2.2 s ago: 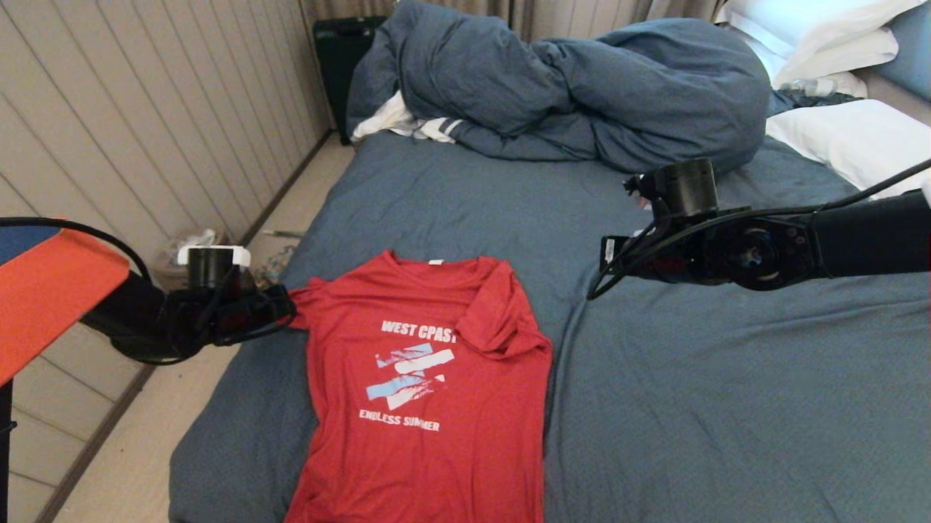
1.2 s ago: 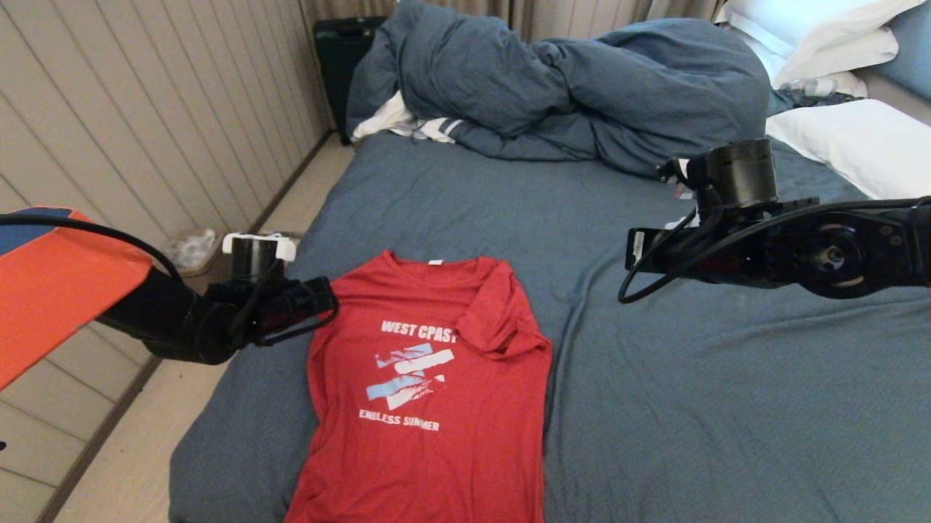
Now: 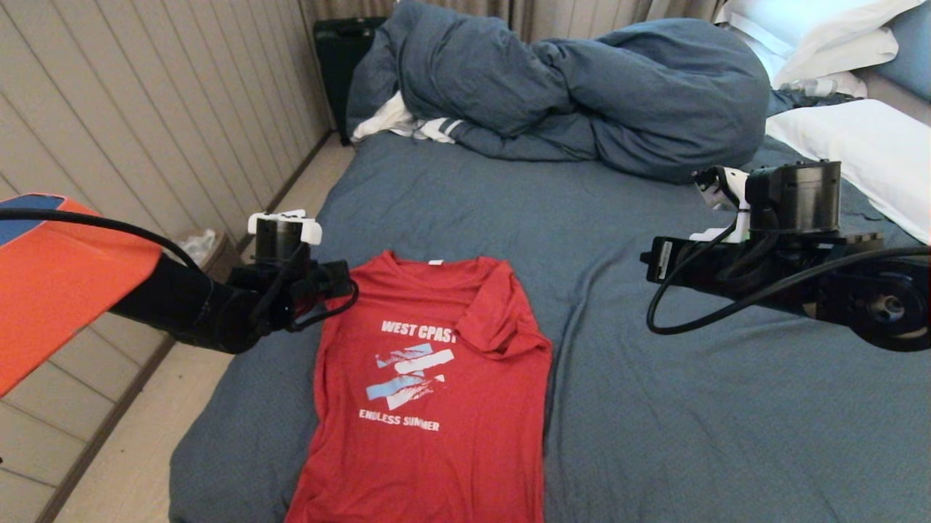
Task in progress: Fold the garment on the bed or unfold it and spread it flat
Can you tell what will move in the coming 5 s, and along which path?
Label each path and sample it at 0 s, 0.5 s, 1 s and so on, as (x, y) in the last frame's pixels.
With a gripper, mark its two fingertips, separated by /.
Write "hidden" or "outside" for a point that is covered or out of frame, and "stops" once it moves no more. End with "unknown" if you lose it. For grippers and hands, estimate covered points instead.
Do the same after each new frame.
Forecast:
robot's left gripper: (328, 273)/(329, 273) (355, 277)/(356, 276) (383, 294)/(384, 294) (365, 292)/(398, 289) (361, 274)/(413, 270) (368, 307)/(424, 318) (369, 316)/(428, 328) (380, 355)/(441, 377) (343, 315)/(372, 318) (353, 333)/(355, 333) (380, 316)/(380, 316)
robot's right gripper: (639, 254)/(641, 254) (636, 266)/(638, 266) (639, 269)/(641, 269) (638, 270)/(640, 270) (641, 269)/(643, 269) (645, 268)/(647, 268) (645, 268)/(647, 268) (646, 271)/(648, 271) (650, 274)/(651, 274) (656, 270)/(658, 271) (653, 277)/(654, 277)

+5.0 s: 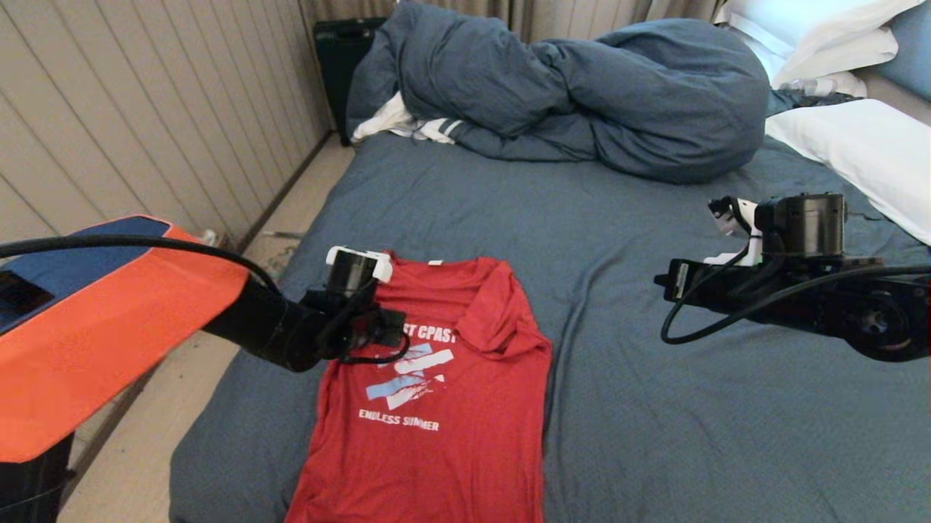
robot's left gripper: (380, 316)/(380, 316) (360, 258)/(361, 259) (381, 271)/(382, 271) (356, 285)/(357, 285) (313, 297)/(314, 298) (325, 301)/(326, 301) (326, 312)/(327, 312) (343, 328)/(344, 329) (344, 320)/(344, 320) (336, 312)/(337, 312) (333, 305)/(334, 305)

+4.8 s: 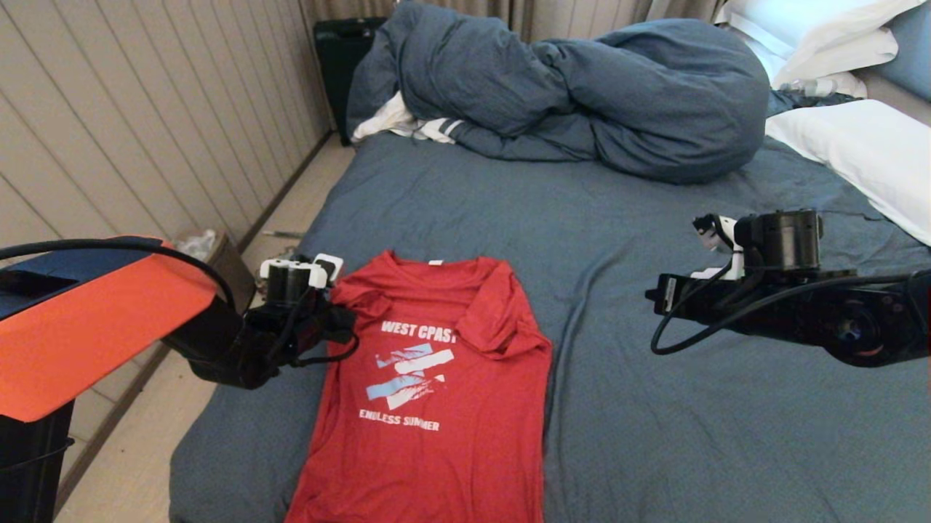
robot's left gripper: (336, 308)/(337, 308) (323, 287)/(324, 287) (319, 278)/(320, 278) (326, 294)/(342, 304) (302, 294)/(339, 315) (298, 286)/(342, 310) (304, 290)/(334, 306) (309, 284)/(310, 284) (291, 267)/(292, 268) (289, 246)/(289, 247) (328, 255)/(329, 256)

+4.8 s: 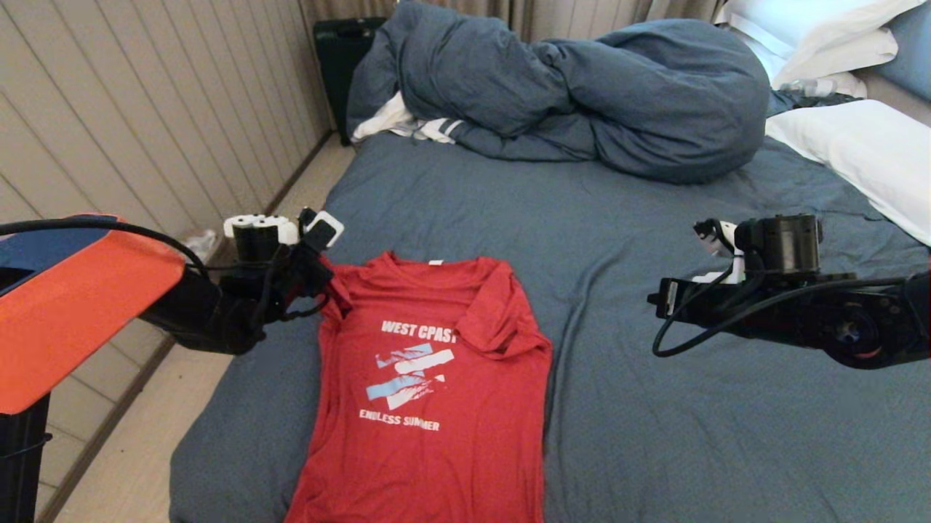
robot's left gripper: (309, 249)/(310, 249) (346, 268)/(347, 268) (339, 258)/(359, 274) (343, 263)/(379, 292) (335, 254)/(375, 276) (283, 278)/(284, 278) (241, 421)/(242, 421) (233, 494)/(234, 495) (236, 465)/(237, 465) (247, 454)/(248, 454) (247, 454)/(248, 454)
robot's right gripper: (645, 297)/(647, 297) (644, 299)/(645, 299) (643, 300)/(645, 300) (643, 301)/(645, 301) (644, 299)/(646, 299) (632, 300)/(634, 300) (590, 410)/(592, 411) (566, 522)/(568, 521) outside outside outside

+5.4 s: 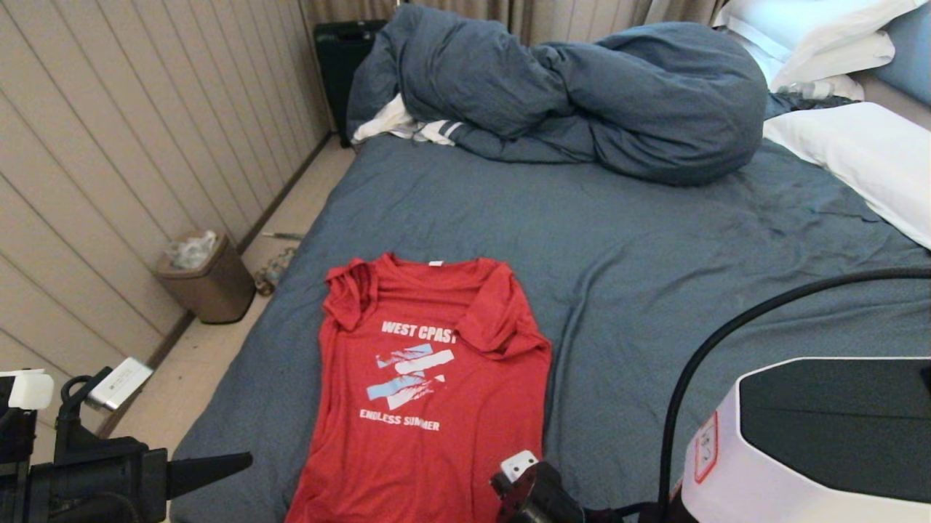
red printed T-shirt: (425, 395) (425, 395) (425, 395) (423, 392) (420, 381) (416, 371) stops
robot's left gripper: (247, 454)/(248, 454) (248, 455)/(248, 455) (248, 456)/(248, 456) (247, 453)/(248, 453) (248, 435)/(249, 435) (277, 395)/(278, 395) (312, 429)/(313, 429) (297, 447)/(297, 447) (272, 483)/(283, 489) (251, 503)/(288, 520) (272, 486)/(320, 497)
robot's right gripper: outside outside outside (470, 426)/(472, 425) (485, 324)/(487, 324) (493, 270)/(495, 270) (488, 272)/(490, 272) (485, 280)/(487, 280) (496, 290)/(497, 289) (499, 285)/(501, 285) (498, 282)/(499, 282)

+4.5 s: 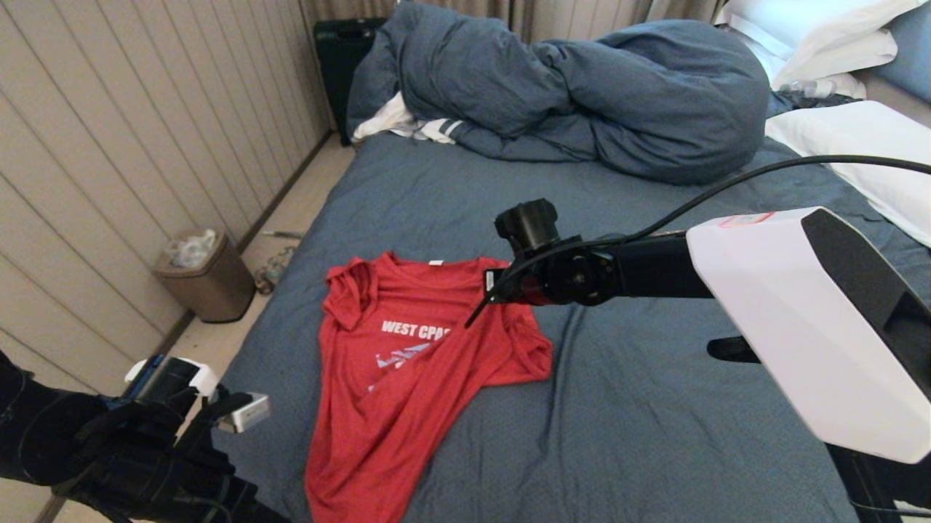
red printed T-shirt: (413, 369) (413, 369) (413, 367) (416, 361) (421, 353) (425, 348) stops
robot's left gripper: (251, 503)/(289, 521) (273, 483)/(322, 494) (271, 477)/(326, 491) (275, 465)/(332, 475) (272, 434)/(333, 434) (303, 433)/(361, 456) (330, 488)/(397, 517) (350, 495)/(424, 515) (362, 473)/(435, 481) (353, 451)/(422, 453) (373, 446)/(395, 446)
robot's right gripper: (499, 284)/(501, 284) (497, 283)/(499, 282) (494, 279)/(496, 279) (487, 262)/(489, 262) (510, 233)/(511, 233) (512, 239)/(514, 239) (507, 247)/(509, 247) stops

